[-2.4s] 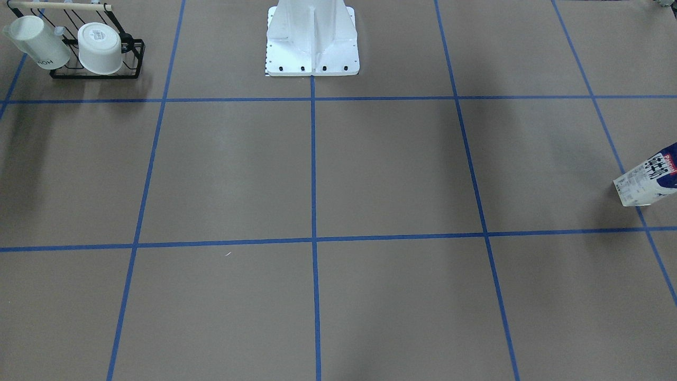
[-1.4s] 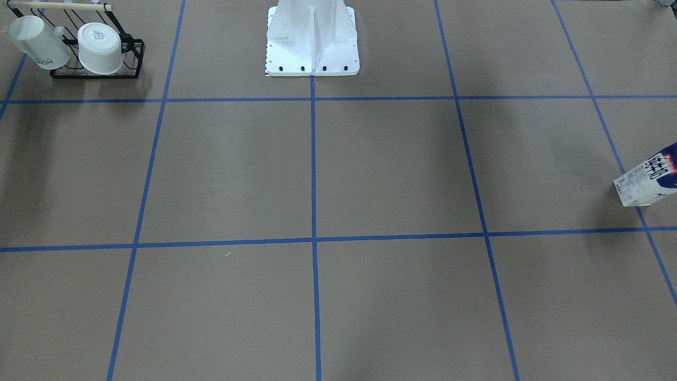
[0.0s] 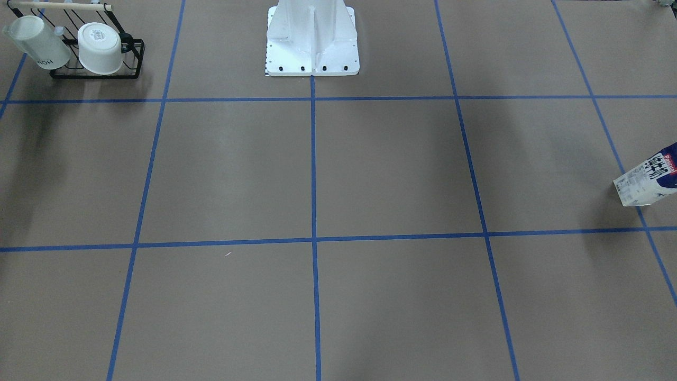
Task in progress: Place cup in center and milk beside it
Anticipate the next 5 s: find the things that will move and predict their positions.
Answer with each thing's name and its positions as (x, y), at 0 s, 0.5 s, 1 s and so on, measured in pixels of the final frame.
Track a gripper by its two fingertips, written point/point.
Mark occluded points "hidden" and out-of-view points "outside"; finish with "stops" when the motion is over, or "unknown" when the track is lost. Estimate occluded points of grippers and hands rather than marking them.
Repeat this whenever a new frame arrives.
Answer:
white mug with lettering: hidden hidden hidden hidden hidden (167, 183) (209, 175) (267, 163) (314, 154) stops
robot's right gripper: outside outside outside outside (11, 170)/(9, 171) (136, 175)/(134, 176) (267, 150)/(265, 151) (328, 147)/(326, 148) (334, 149)/(332, 149) (335, 153)/(331, 153) (352, 150)/(322, 152)

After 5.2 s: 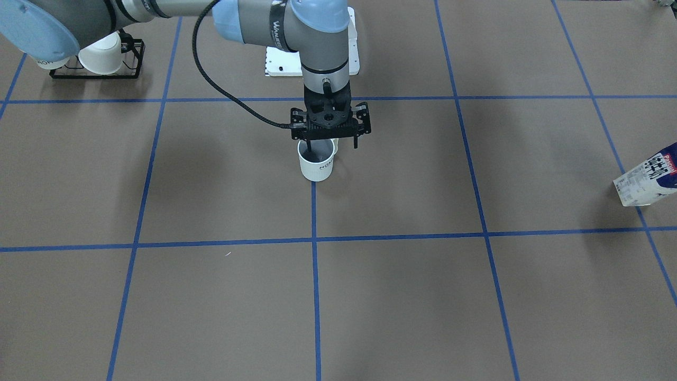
blue and white milk carton: (653, 177) (653, 177) (653, 177) (653, 177) (653, 177) (653, 177) (653, 177) (653, 177) (652, 177) (652, 177) (619, 176)
robot's left gripper: outside outside outside outside outside outside outside outside/(673, 157) outside/(669, 171) stops
robot's right gripper: (355, 146)/(315, 149) (249, 168)/(198, 173) (34, 175)/outside outside outside stops

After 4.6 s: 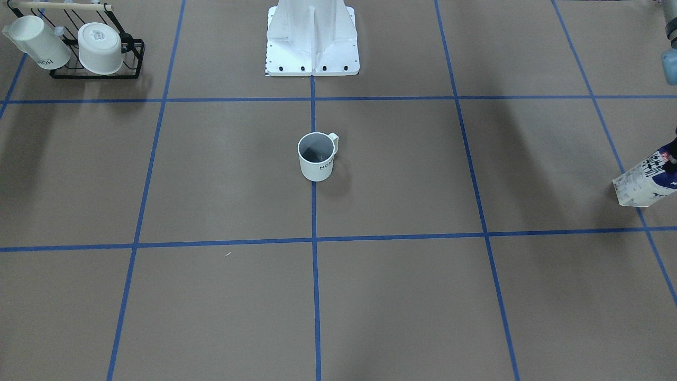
blue and white milk carton: (652, 177) (611, 175) (571, 174) (521, 171) (438, 164) (375, 157) (356, 154) stops
robot's left gripper: outside/(665, 172) outside/(665, 167) (655, 161)/(633, 158) (540, 165)/(518, 164) (419, 150)/(397, 151) (377, 147)/(356, 148) (374, 148)/(353, 150) (371, 147)/(350, 148) (373, 147)/(351, 148) (384, 143)/(345, 144) (432, 145)/(386, 142)

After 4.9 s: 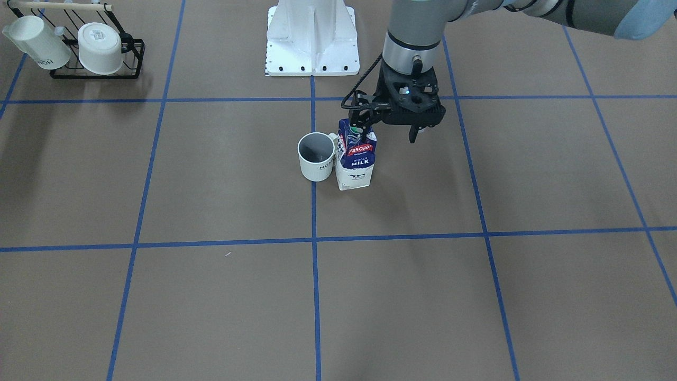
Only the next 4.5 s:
robot's left gripper: (412, 141)/(368, 140) (530, 163)/(481, 155) outside/(652, 156) outside outside stops

